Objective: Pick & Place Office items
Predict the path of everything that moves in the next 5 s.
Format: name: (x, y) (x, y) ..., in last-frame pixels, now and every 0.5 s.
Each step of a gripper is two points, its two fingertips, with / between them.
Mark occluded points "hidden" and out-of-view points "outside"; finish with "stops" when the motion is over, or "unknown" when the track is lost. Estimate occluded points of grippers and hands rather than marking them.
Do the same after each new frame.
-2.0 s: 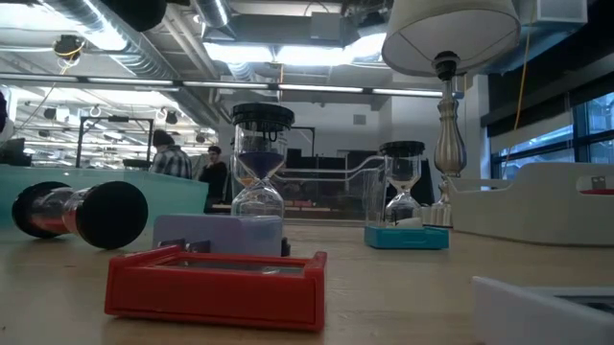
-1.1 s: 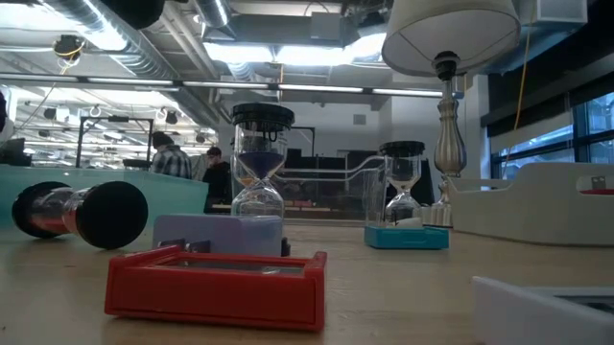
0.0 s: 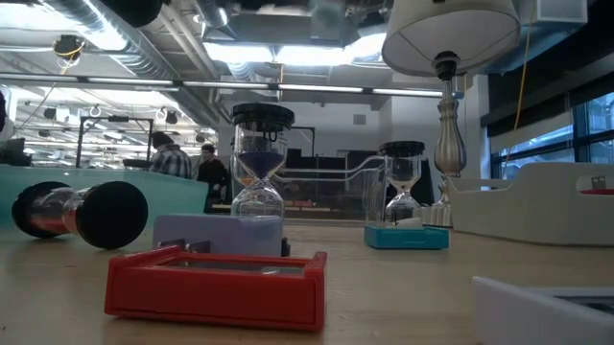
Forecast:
teal-capped hourglass: (324, 10) (248, 56) (235, 67) (223, 78) (210, 89) (169, 135) (178, 168) (178, 176) (178, 184) stops
robot's left gripper: outside (231, 35)/(249, 48) (237, 16)/(254, 26) (317, 63)/(326, 52) (209, 81)/(214, 67) (167, 113)/(176, 111) (179, 150)/(187, 151) (180, 164)/(187, 165) (177, 164)/(184, 165) (176, 164)/(185, 165) (172, 165)/(184, 165)
robot's right gripper: outside outside outside outside/(390, 5) outside/(392, 12) outside/(392, 14) outside/(393, 16) stops

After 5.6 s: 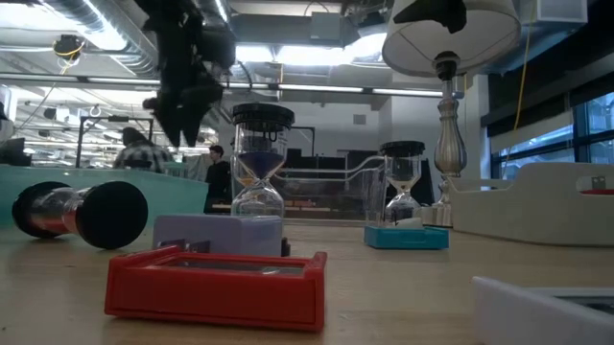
black-capped hourglass with yellow sand: (249, 187) (249, 187) (249, 187) (249, 187) (249, 187) (249, 187) (250, 182) (191, 174) (131, 166) (115, 170) (111, 176)
robot's left gripper: (178, 148)/(192, 148) (220, 101)/(225, 88) (249, 90)/(236, 74) (264, 136)/(251, 136) (266, 156)/(254, 150) (268, 163)/(255, 158) (265, 162)/(257, 156) (233, 122)/(235, 113) (136, 126)/(149, 127) (107, 155)/(125, 159) (108, 153)/(127, 157)
robot's right gripper: outside/(394, 20) outside/(388, 23) (370, 18)/(377, 49) (371, 16)/(377, 49) (371, 16)/(377, 49) (371, 16)/(377, 48) (371, 15)/(377, 48) (370, 15)/(377, 48) (368, 22)/(376, 52) stops

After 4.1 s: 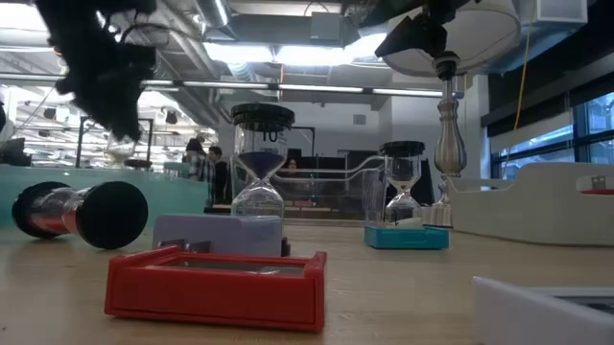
black-capped hourglass with yellow sand: (119, 165) (115, 171) (110, 177) (108, 188) stops
black-capped hourglass with red sand: (77, 213) (77, 213) (77, 213) (77, 213) (77, 213) (77, 213) (77, 213) (84, 204) (103, 183) (122, 161) (215, 69)
robot's left gripper: (124, 139)/(138, 141) (109, 153)/(127, 157) (107, 153)/(128, 157) (99, 161)/(121, 165) (119, 141)/(142, 145) (160, 115)/(167, 111) (134, 106)/(97, 77) (96, 173)/(17, 178) (89, 226)/(7, 247) (126, 178)/(80, 189) (235, 51)/(228, 43)
robot's right gripper: (368, 23)/(376, 53) (367, 25)/(376, 55) (367, 25)/(376, 55) (367, 25)/(376, 55) (367, 25)/(376, 55) (367, 25)/(376, 55) (367, 26)/(377, 56) (367, 25)/(377, 56) (367, 25)/(377, 57) (367, 25)/(377, 57) outside

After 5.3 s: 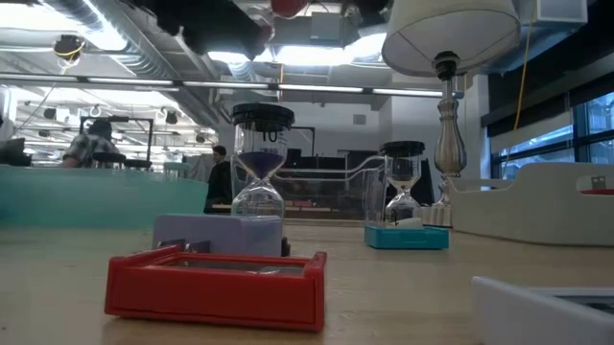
black-capped hourglass with red sand: (271, 14) (293, 21) (297, 16) (299, 15) (300, 12) (301, 14) (302, 18) (310, 1) hidden hidden hidden
robot's left gripper: (264, 50)/(262, 37) (293, 58)/(294, 45) (292, 54)/(292, 39) (295, 53)/(295, 40) (298, 50)/(297, 35) (299, 48)/(299, 33) (302, 27)/(303, 3) outside outside outside outside
robot's right gripper: outside outside outside/(318, 10) outside/(318, 12) outside/(317, 10) outside/(317, 2) outside/(318, 4) outside outside outside outside

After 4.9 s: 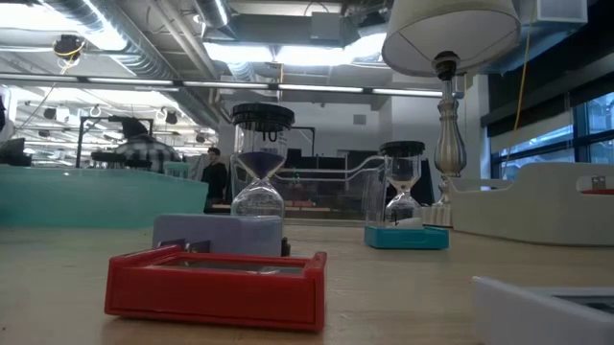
black-capped hourglass with red sand: hidden hidden hidden hidden hidden hidden (319, 10) (260, 48) (197, 87) (141, 121) (86, 155)
robot's left gripper: outside outside outside outside outside outside outside (267, 68)/(274, 43) (160, 86)/(172, 63) (102, 131)/(115, 125) (75, 143)/(84, 147)
robot's right gripper: outside outside outside outside outside outside outside outside/(388, 10) outside/(385, 20) (369, 4)/(382, 34) (368, 11)/(381, 39)

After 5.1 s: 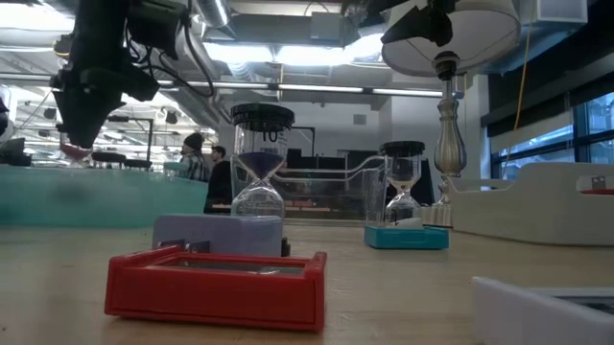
black-capped hourglass with red sand: (75, 162) (66, 169) (64, 171) (70, 172) (70, 172) (69, 174) (66, 184) stops
robot's left gripper: (75, 144)/(84, 148) (63, 151)/(73, 156) (65, 152)/(75, 156) (72, 153)/(82, 157) (70, 153)/(83, 157) (69, 152)/(84, 157) (74, 149)/(89, 154) (131, 107)/(146, 102) (212, 48)/(211, 26) (240, 80)/(212, 54) (249, 128)/(218, 117)
robot's right gripper: (368, 11)/(381, 40) (370, 15)/(382, 42) (370, 15)/(383, 42) (370, 15)/(383, 42) (370, 15)/(383, 42) (371, 17)/(384, 44) (371, 17)/(384, 44) (373, 6)/(381, 40) (377, 14)/(371, 51) (379, 25)/(372, 61) (379, 25)/(373, 63)

